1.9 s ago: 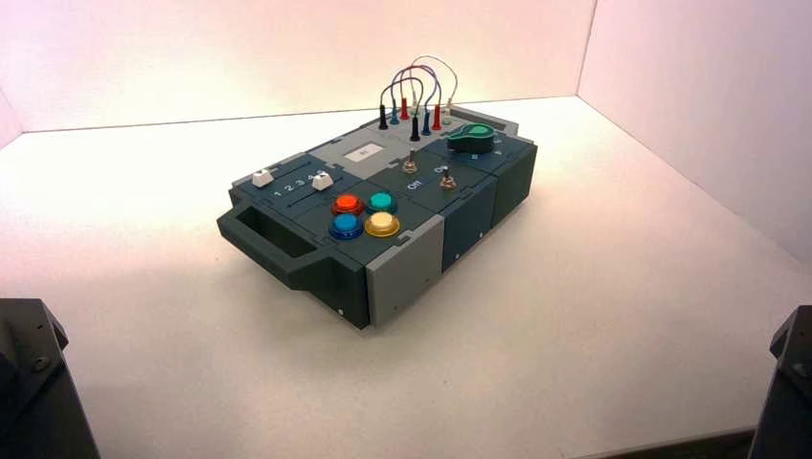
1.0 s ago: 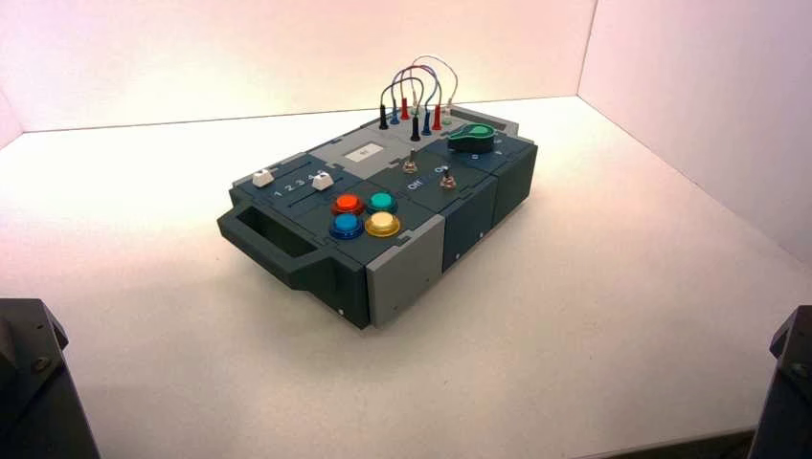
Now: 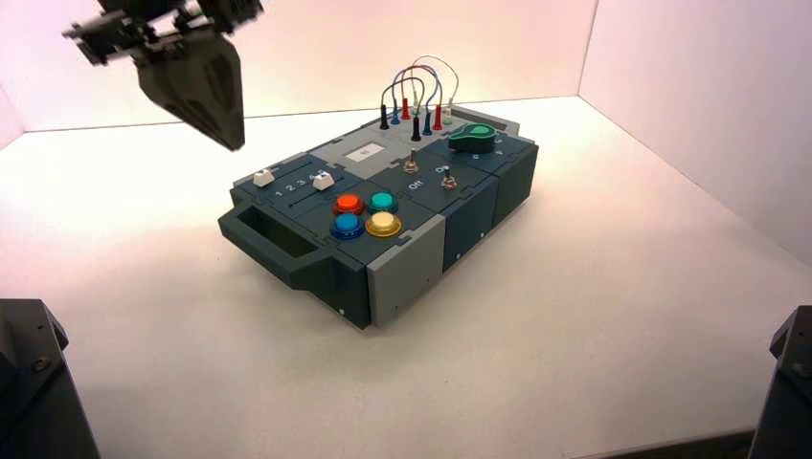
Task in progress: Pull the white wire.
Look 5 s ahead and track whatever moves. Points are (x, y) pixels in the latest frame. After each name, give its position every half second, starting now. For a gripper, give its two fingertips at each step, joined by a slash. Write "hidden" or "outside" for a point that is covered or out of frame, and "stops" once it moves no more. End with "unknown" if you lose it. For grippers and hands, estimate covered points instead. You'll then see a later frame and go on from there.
control box with buttons and handles: (381, 207) (381, 207) (381, 207) (370, 204) (359, 200) (351, 197) (358, 192) (362, 189) stops
robot's left gripper: (231, 142)/(231, 142) (240, 204)/(240, 204) (253, 221)/(254, 221) (246, 227)/(246, 227) (217, 212)/(217, 212) (210, 195)/(211, 195) (222, 183)/(222, 183) (224, 177)/(225, 177) stops
robot's right gripper: outside outside outside outside outside outside outside (535, 47)/(535, 47) (505, 107)/(505, 107) (501, 124)/(501, 124) (502, 142)/(502, 142)

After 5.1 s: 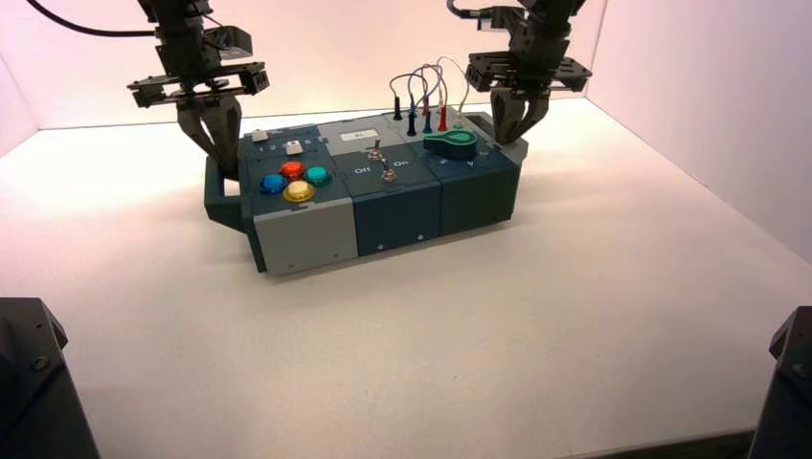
robot's left gripper: (227, 171)/(227, 171) (232, 167)/(233, 167) (233, 164)/(234, 164) (229, 136)/(229, 136) (232, 82)/(232, 82) (199, 41)/(218, 38) (186, 38)/(207, 34) (200, 29)/(220, 25) stops
robot's right gripper: (503, 147)/(503, 147) (509, 155)/(509, 155) (508, 140)/(508, 140) (509, 132)/(509, 132) (506, 98)/(507, 98) (475, 88)/(518, 88) (466, 106)/(517, 103) (441, 116)/(489, 113) (440, 114)/(487, 111) (444, 116)/(492, 113) (459, 115)/(484, 113)

